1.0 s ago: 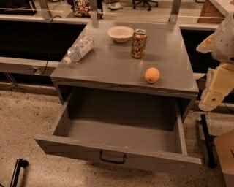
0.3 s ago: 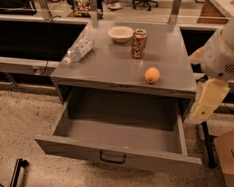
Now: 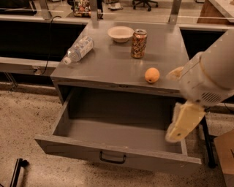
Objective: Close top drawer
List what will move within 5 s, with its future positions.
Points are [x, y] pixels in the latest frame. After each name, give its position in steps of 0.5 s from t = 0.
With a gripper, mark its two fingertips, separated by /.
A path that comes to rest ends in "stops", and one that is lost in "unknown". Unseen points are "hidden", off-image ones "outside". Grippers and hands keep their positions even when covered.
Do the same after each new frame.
gray top drawer: [118, 129] [118, 129] [118, 129] [118, 129] [118, 129] [119, 128] [119, 125] [120, 116] [122, 106] [122, 105] [123, 103]
robot gripper with yellow fingers: [167, 77]/[170, 140] [143, 115]/[143, 151] [136, 147]/[136, 153] [136, 158]/[136, 163] [137, 171]/[137, 176] [136, 174]/[136, 179] [134, 166]/[134, 170] [136, 161]/[135, 165] [139, 146]/[139, 150] [139, 138]/[139, 142] [140, 130]/[140, 134]

